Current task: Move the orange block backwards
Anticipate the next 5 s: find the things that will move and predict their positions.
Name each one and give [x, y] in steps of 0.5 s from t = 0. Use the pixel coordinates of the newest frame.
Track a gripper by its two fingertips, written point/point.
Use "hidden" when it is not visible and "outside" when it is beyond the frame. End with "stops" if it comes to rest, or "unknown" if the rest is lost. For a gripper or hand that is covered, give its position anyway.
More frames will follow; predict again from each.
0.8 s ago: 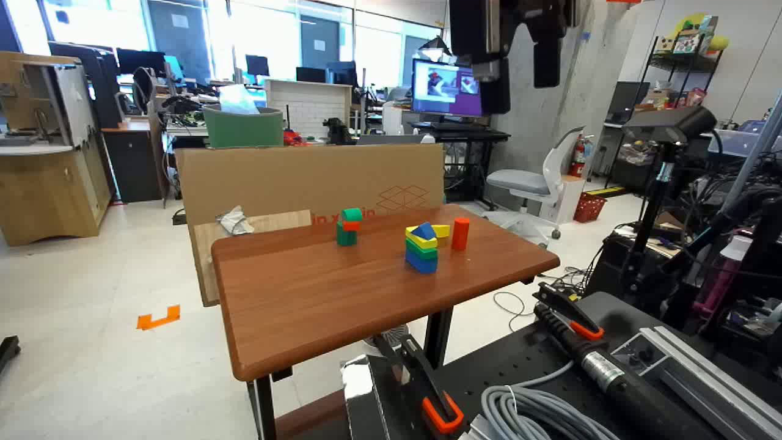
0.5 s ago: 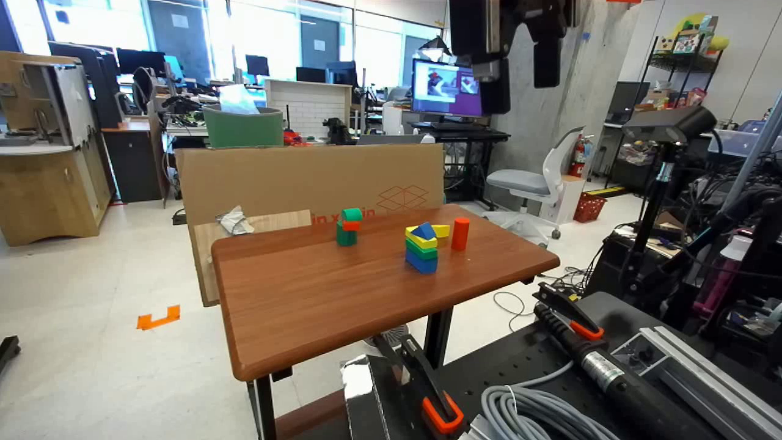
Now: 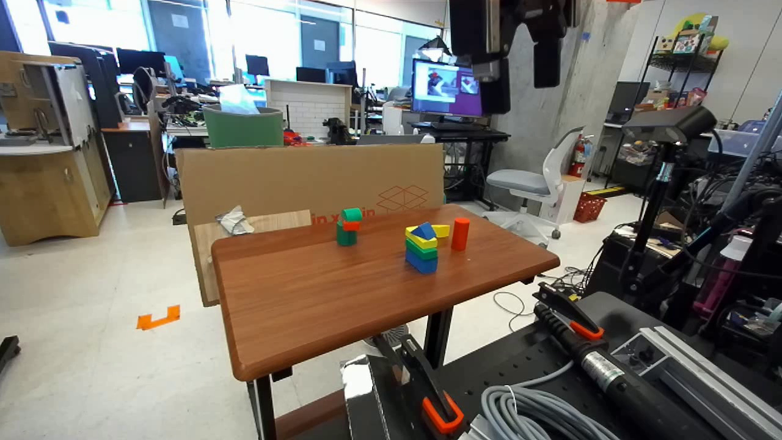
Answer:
gripper: [547, 84]/[501, 109] [540, 77]/[490, 98] [497, 27]/[436, 13] [486, 53]/[434, 41] [481, 90]/[435, 84] [495, 121]/[452, 119] [504, 143]/[462, 142] [499, 169]/[459, 170] [500, 189]/[463, 195] [492, 206]/[456, 214] [487, 215]/[451, 224]

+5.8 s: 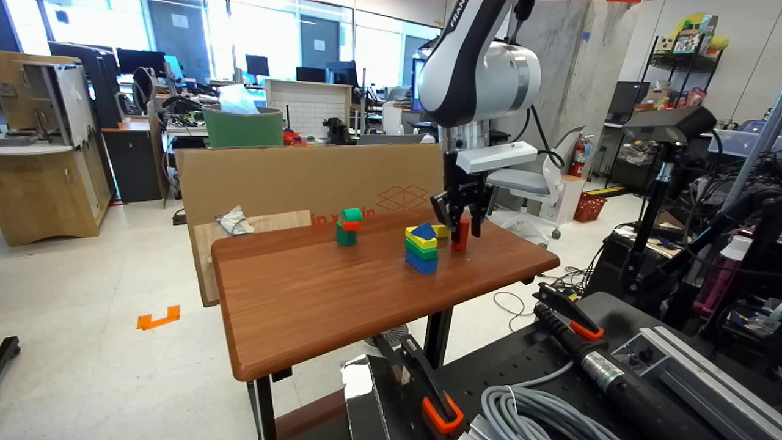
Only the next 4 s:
orange cylinder block: [459, 233] [458, 228] [435, 175] [421, 161] [409, 184] [405, 203] [405, 215] stops
gripper: [477, 236]/[457, 242] [468, 233]/[456, 237] [445, 180]/[431, 181] [431, 164]/[417, 165] [419, 193]/[406, 195] [411, 204]/[399, 207] [414, 221]/[402, 225] [417, 218]/[397, 224] [419, 168]/[386, 174]

